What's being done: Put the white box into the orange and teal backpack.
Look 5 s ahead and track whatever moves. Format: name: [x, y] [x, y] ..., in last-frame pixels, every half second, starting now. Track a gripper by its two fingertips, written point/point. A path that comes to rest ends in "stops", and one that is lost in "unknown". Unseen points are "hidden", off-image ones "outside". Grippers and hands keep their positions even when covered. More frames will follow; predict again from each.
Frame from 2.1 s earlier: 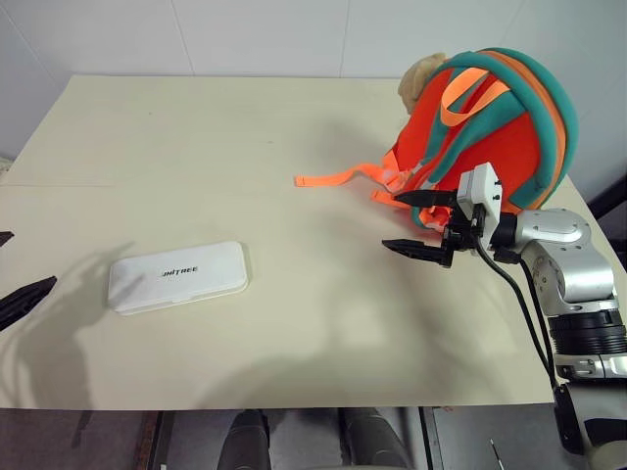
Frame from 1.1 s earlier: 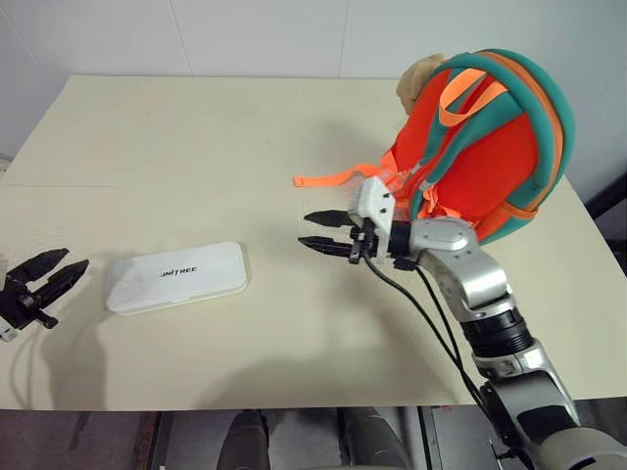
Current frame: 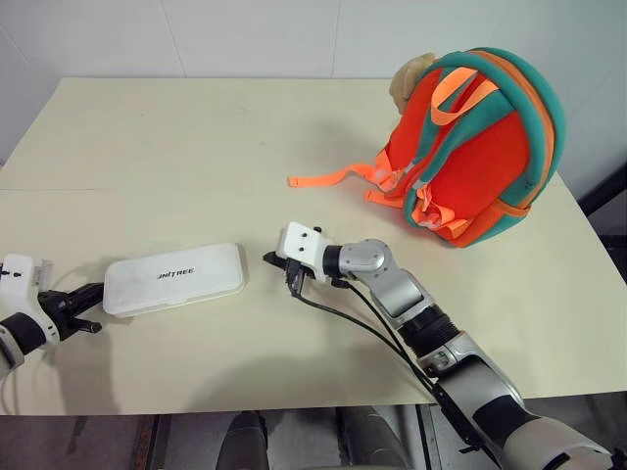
white box: [177, 278] [196, 271] [210, 270] [213, 269] [214, 269] [229, 277] [258, 290] [286, 300] [290, 307] [291, 315] [291, 315]
left gripper: [107, 284]/[109, 289] [133, 278]/[134, 284] [147, 275]/[148, 281] [151, 274]/[152, 279] [153, 270]/[154, 275] [168, 273]/[169, 277] [195, 285]/[196, 290] [220, 297]/[221, 302] [213, 291]/[222, 303] [193, 283]/[215, 305] [171, 284]/[195, 304]
right gripper: [264, 257]/[264, 258] [261, 260]/[261, 262] [261, 248]/[261, 251] [278, 236]/[278, 238] [282, 247]/[282, 249] [294, 265]/[294, 267] [323, 277]/[323, 280] [348, 286]/[348, 289] [354, 277]/[355, 298] [361, 261]/[362, 305] [380, 251]/[377, 294]

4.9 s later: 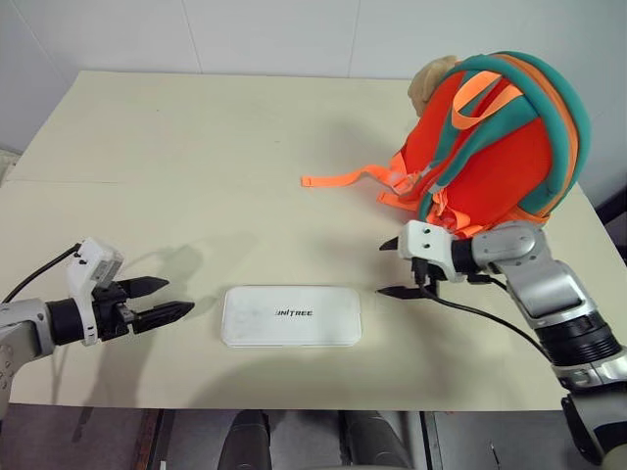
white box: [291, 315] [291, 315] [291, 315] [291, 315] [295, 318] [291, 320] [289, 316] [286, 306] [259, 259] [254, 244] [261, 234]
left gripper: [169, 282]/[195, 305] [176, 294]/[193, 304] [200, 308]/[212, 310] [217, 311]/[227, 308] [230, 317]/[241, 314] [233, 317]/[244, 314] [235, 312]/[246, 308] [236, 303]/[246, 297] [214, 267]/[220, 259] [210, 255]/[217, 247] [217, 245]/[223, 237]
right gripper: [379, 249]/[376, 291] [383, 261]/[382, 305] [370, 259]/[368, 303] [360, 258]/[358, 301] [357, 257]/[357, 301] [352, 256]/[352, 300] [350, 255]/[351, 299] [348, 252]/[348, 296] [395, 206]/[375, 246] [459, 177]/[425, 202] [450, 154]/[410, 154]

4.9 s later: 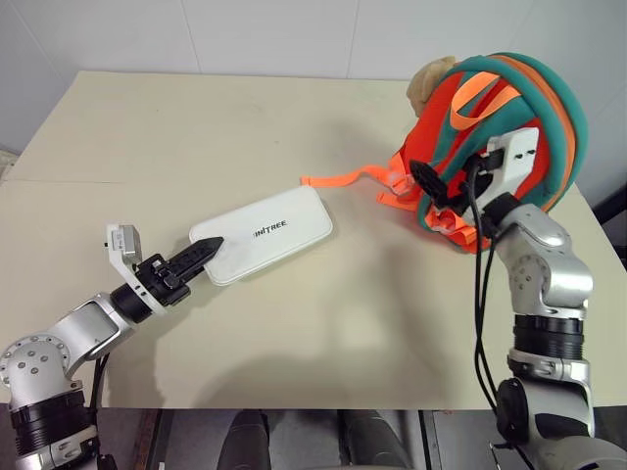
white box: [262, 235] [257, 231] [235, 223] [176, 197] [177, 195] [216, 198] [217, 200] [194, 201] [174, 201] [158, 202] [163, 235]
orange and teal backpack: [483, 148] [488, 148] [458, 151] [415, 176] [385, 212] [387, 231] [388, 234] [386, 230] [382, 227] [378, 223] [373, 219]
beige plush zipper charm: [423, 84] [429, 87] [389, 96] [317, 134] [272, 187] [272, 213] [270, 224] [268, 228] [270, 234] [274, 241] [312, 270]
left gripper: [218, 246]/[224, 238] [213, 242]/[219, 235] [193, 235]/[198, 227] [134, 212]/[138, 203] [134, 209]/[139, 199] [170, 207]/[177, 198] [164, 205]/[172, 197] [135, 204]/[144, 197] [109, 200]/[121, 196] [88, 196]/[103, 195] [86, 221]/[106, 238]
right gripper: [451, 160]/[410, 162] [440, 137]/[403, 135] [399, 149]/[366, 149] [368, 187]/[346, 192] [371, 231]/[353, 246] [372, 280]/[360, 300] [374, 286]/[364, 307] [371, 278]/[361, 299] [370, 272]/[360, 292] [369, 267]/[360, 287] [364, 262]/[356, 282]

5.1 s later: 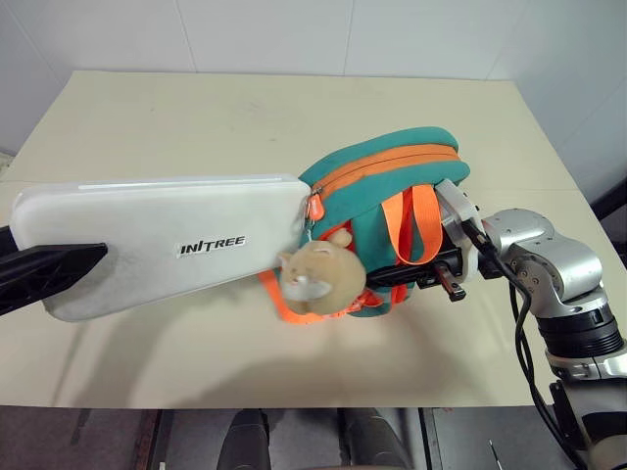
white box: [165, 244] [169, 231] [212, 222] hidden hidden hidden hidden hidden hidden hidden hidden
orange and teal backpack: [372, 218] [368, 217] [370, 218] [367, 218] [363, 218] [360, 218] [356, 217] [357, 217] [357, 215] [356, 215] [345, 214]
beige plush zipper charm: [321, 277] [300, 266] [315, 274] [303, 268] [294, 262] [291, 264] [288, 262] [280, 259] [286, 253] [290, 252] [267, 238]
left gripper: [87, 227]/[108, 249] [100, 211]/[119, 237] [140, 202]/[162, 232] [209, 204]/[225, 233] [287, 205]/[297, 234] [297, 194]/[312, 239] [255, 178]/[277, 236] [223, 162]/[251, 228] [279, 210]/[306, 268] [290, 224]/[304, 253] [265, 207]/[276, 235]
right gripper: [363, 261]/[355, 281] [360, 260]/[351, 280] [360, 260]/[351, 280] [355, 259]/[346, 279] [350, 258]/[340, 278] [347, 258]/[337, 278] [346, 258]/[336, 277] [346, 258]/[336, 277] [344, 255]/[334, 274] stops

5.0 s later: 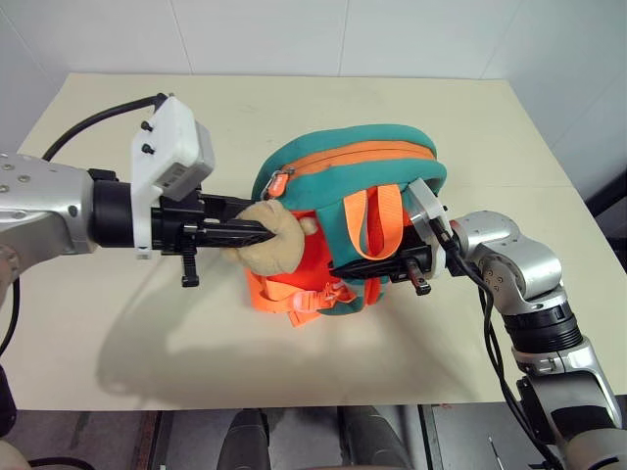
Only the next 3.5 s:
orange and teal backpack: [345, 214] [335, 213] [327, 223] [317, 223] [313, 223] [313, 223] [313, 222] [321, 218]
beige plush zipper charm: [267, 238] [242, 205] [187, 211] [160, 233] [163, 258] [192, 268] [204, 268] [210, 270]
left gripper: [265, 207]/[276, 235] [238, 172]/[251, 201] [176, 177]/[192, 207] [153, 203]/[167, 229] [163, 232]/[172, 256] [191, 245]/[199, 266] [202, 246]/[212, 268] [176, 215]/[194, 258]
right gripper: [339, 254]/[329, 273] [336, 257]/[326, 276] [338, 264]/[328, 284] [337, 263]/[327, 282] [337, 262]/[327, 282] [324, 267]/[311, 290] [322, 264]/[307, 288] [357, 254]/[356, 301]

